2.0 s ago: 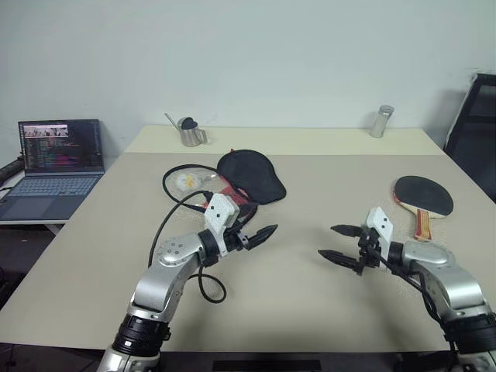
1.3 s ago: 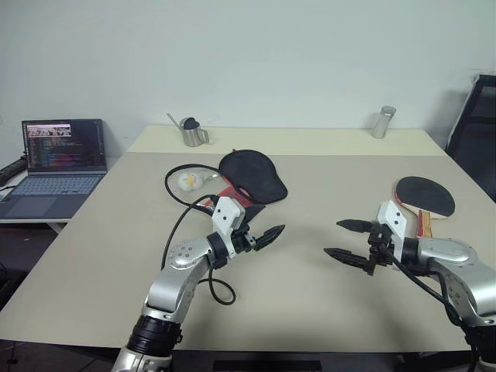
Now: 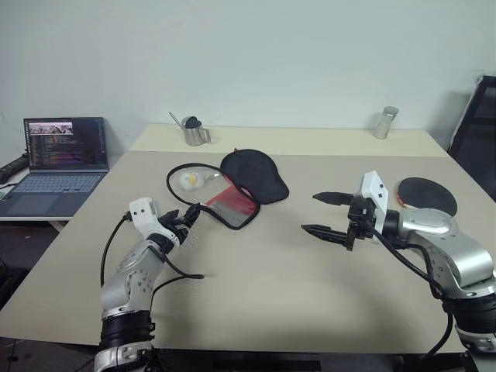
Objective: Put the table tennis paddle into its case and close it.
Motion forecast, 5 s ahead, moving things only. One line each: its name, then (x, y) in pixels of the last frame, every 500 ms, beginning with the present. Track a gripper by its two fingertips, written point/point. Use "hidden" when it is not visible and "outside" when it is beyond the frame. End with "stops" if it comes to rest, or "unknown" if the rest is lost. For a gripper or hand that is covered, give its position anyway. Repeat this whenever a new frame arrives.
black and red paddle case: (232, 184) (232, 184) (236, 183) (257, 189) (281, 198) (298, 215) (270, 198) (266, 198) (261, 199) stops
white plush duck zipper charm: (191, 181) (191, 181) (197, 177) (211, 177) (226, 177) (248, 185) (245, 186) (244, 188) (241, 188) stops
left gripper: (179, 210)/(200, 203) (189, 202)/(207, 193) (199, 196)/(204, 192) (227, 198)/(231, 197) (257, 205)/(260, 207) (267, 213)/(270, 215) (229, 194)/(233, 195) (232, 200)/(236, 202) (190, 211)/(203, 217) (183, 177)/(198, 184) (190, 166)/(204, 173)
right gripper: (312, 197)/(301, 226) (314, 196)/(301, 226) (315, 197)/(302, 226) (324, 198)/(311, 228) (335, 200)/(322, 232) (339, 203)/(325, 235) (329, 202)/(318, 235) (324, 198)/(309, 225) (327, 194)/(306, 209) (323, 200)/(301, 208) (316, 201)/(300, 208)

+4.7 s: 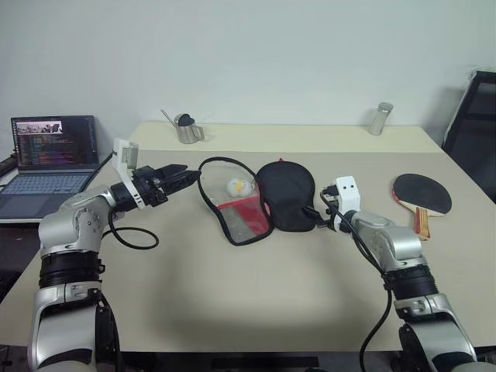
black and red paddle case: (260, 199) (257, 198) (253, 198) (268, 200) (277, 211) (280, 215) (282, 216) stops
table tennis paddle: (422, 201) (418, 199) (415, 197) (414, 197) (413, 196) (412, 196) (412, 196) (412, 196) (412, 196) (404, 213) (395, 229)
left gripper: (188, 166)/(201, 173) (192, 166)/(205, 174) (195, 166)/(209, 175) (208, 176)/(222, 185) (222, 183)/(234, 193) (227, 185)/(238, 196) (230, 187)/(241, 198) (252, 187)/(262, 204) (274, 187)/(283, 210) (274, 190)/(282, 213) (274, 193)/(281, 216)
right gripper: (322, 202)/(302, 208) (312, 201)/(298, 208) (301, 201)/(294, 208) (314, 207)/(311, 209) (324, 219)/(321, 221) (331, 220)/(327, 223) (350, 214)/(331, 215) (386, 209)/(361, 211) (412, 207)/(390, 213) (413, 232)/(397, 239) (415, 258)/(404, 264)

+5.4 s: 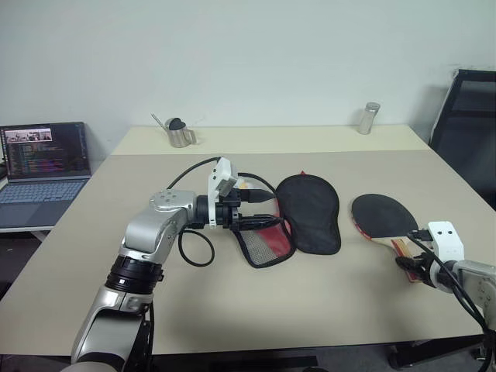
black and red paddle case: (281, 216) (281, 216) (281, 216) (281, 216) (281, 216) (281, 216) (281, 216) (281, 216) (281, 216) (281, 216) (293, 214)
table tennis paddle: (387, 227) (387, 227) (368, 219) (335, 205) (307, 195) (309, 204) (309, 205) (310, 205) (311, 205) stops
left gripper: (276, 196)/(284, 220) (273, 198)/(281, 221) (266, 198)/(274, 221) (254, 197)/(263, 220) (243, 197)/(254, 218) (242, 195)/(253, 216) (241, 195)/(253, 217) (242, 196)/(253, 217) (214, 194)/(229, 209) (208, 211)/(221, 226) (235, 207)/(247, 224)
right gripper: (414, 253)/(395, 260) (408, 245)/(385, 250) (383, 235)/(365, 240) (349, 222)/(336, 227) (320, 212)/(310, 216) (319, 219)/(310, 224) (320, 219)/(309, 224) (325, 214)/(304, 218) (334, 192)/(308, 204) (332, 192)/(317, 219) (340, 194)/(326, 223)

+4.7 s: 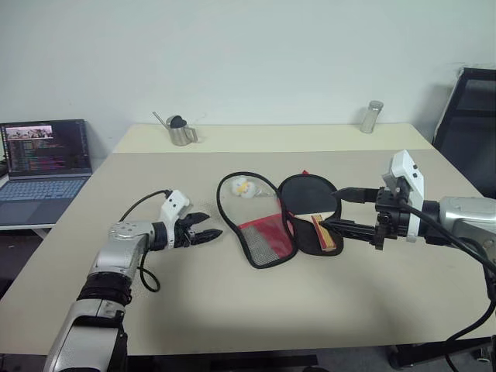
black and red paddle case: (281, 216) (301, 213) (318, 206) (317, 211) (314, 213) (314, 213) (311, 213) (308, 212) (297, 213) (271, 227) (274, 253)
table tennis paddle: (312, 205) (317, 206) (320, 207) (318, 207) (314, 207) (314, 207) (311, 207) (308, 206) (296, 208) (270, 220) (273, 244)
white plush duck zipper charm: (245, 188) hidden (254, 185) (254, 186) (250, 187) (250, 187) (248, 187) (244, 188) (241, 188) (233, 191) (236, 202)
left gripper: (210, 216)/(223, 231) (252, 200)/(264, 219) (301, 188)/(312, 209) (280, 184)/(290, 204) (258, 180)/(268, 200) (251, 177)/(263, 197) (248, 176)/(261, 196) (244, 181)/(258, 201) (230, 201)/(241, 221) (221, 228)/(227, 250) (219, 250)/(221, 277)
right gripper: (332, 194)/(319, 223) (345, 194)/(331, 223) (366, 195)/(351, 222) (367, 203)/(349, 222) (362, 207)/(342, 217) (353, 212)/(331, 219) (342, 216)/(323, 220) (329, 217)/(319, 220) (310, 221)/(306, 224) (285, 234)/(281, 237) (288, 261)/(284, 264)

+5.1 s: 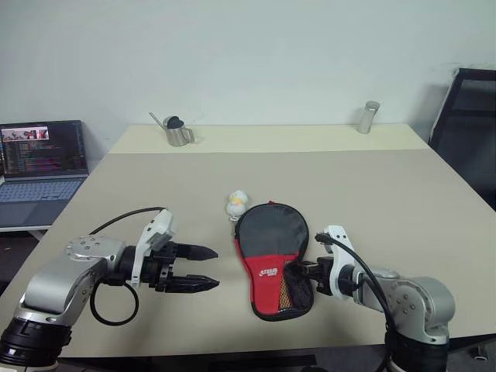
black and red paddle case: (274, 258) (277, 272) (279, 281) stops
table tennis paddle: (274, 249) (277, 261) (279, 269) stops
white plush duck zipper charm: (237, 205) (237, 210) (237, 214) (237, 214) (237, 214) (238, 213) (241, 213) (238, 213) (233, 215) (245, 206) (255, 198)
left gripper: (219, 255)/(220, 283) (217, 253)/(217, 281) (216, 248)/(217, 276) (212, 228)/(219, 251) (209, 208)/(222, 226) (220, 204)/(236, 219) (233, 208)/(250, 222) (233, 212)/(246, 219) (234, 218)/(239, 222) (246, 209)/(252, 213) (253, 201)/(259, 204)
right gripper: (288, 266)/(284, 269) (289, 280)/(285, 283) (292, 282)/(286, 287) (302, 251)/(287, 262) (312, 220)/(288, 236) (296, 227)/(275, 246) (288, 236)/(268, 259) (288, 236)/(268, 260) (280, 234)/(262, 258) (276, 241)/(259, 269) (274, 238)/(257, 266)

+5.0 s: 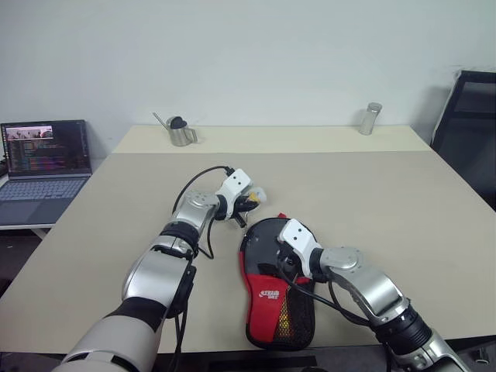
white plush duck zipper charm: (255, 198) (267, 198) (290, 197) (322, 198) (328, 211) (333, 224) (336, 229) (338, 229) (334, 229) (332, 229) (328, 229)
left gripper: (253, 201)/(259, 204) (265, 202)/(270, 205) (286, 199)/(291, 202) (317, 199)/(321, 203) (327, 206)/(331, 219) (337, 213)/(342, 235) (304, 183)/(313, 212) (270, 179)/(284, 206) (292, 212)/(298, 244) (288, 217)/(296, 246) (286, 238)/(291, 253)
right gripper: (274, 238)/(257, 266) (277, 238)/(260, 266) (278, 239)/(261, 267) (280, 239)/(262, 267) (277, 240)/(259, 268) (274, 241)/(256, 269) (273, 241)/(256, 268) (285, 230)/(266, 252) (335, 207)/(321, 234) (334, 212)/(331, 243) (329, 220)/(328, 238)

